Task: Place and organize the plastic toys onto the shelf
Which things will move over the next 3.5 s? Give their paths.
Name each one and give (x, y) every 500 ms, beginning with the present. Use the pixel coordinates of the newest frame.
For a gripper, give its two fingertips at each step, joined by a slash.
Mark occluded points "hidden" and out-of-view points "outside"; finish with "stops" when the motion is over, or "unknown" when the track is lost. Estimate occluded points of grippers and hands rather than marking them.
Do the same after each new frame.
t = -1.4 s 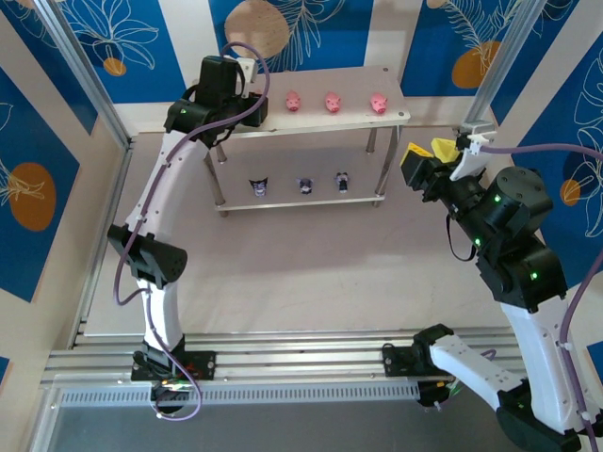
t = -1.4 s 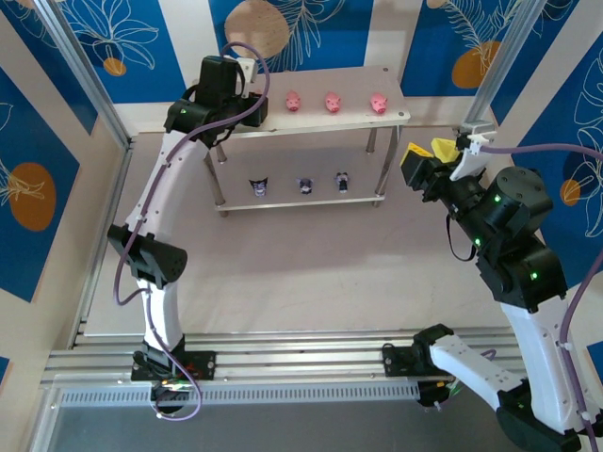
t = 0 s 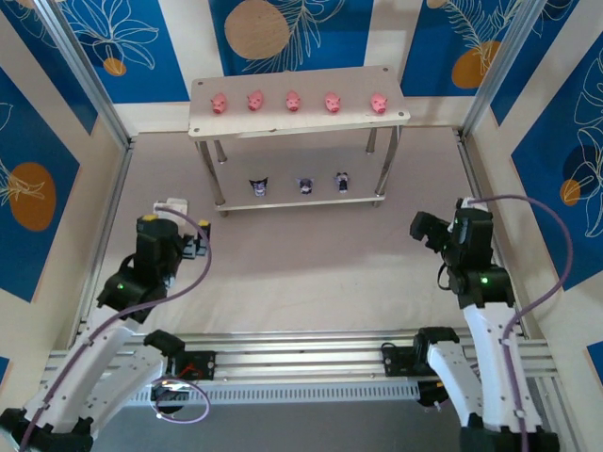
robot's left gripper: (157, 217)/(199, 221) (160, 233)/(196, 229) (179, 220)/(212, 222) (182, 218)/(215, 222) stops
robot's right gripper: (424, 218)/(460, 233) (419, 234)/(448, 252) (418, 229)/(448, 245) (397, 230)/(428, 238) (372, 211)/(404, 207) (387, 211)/(418, 213) stops

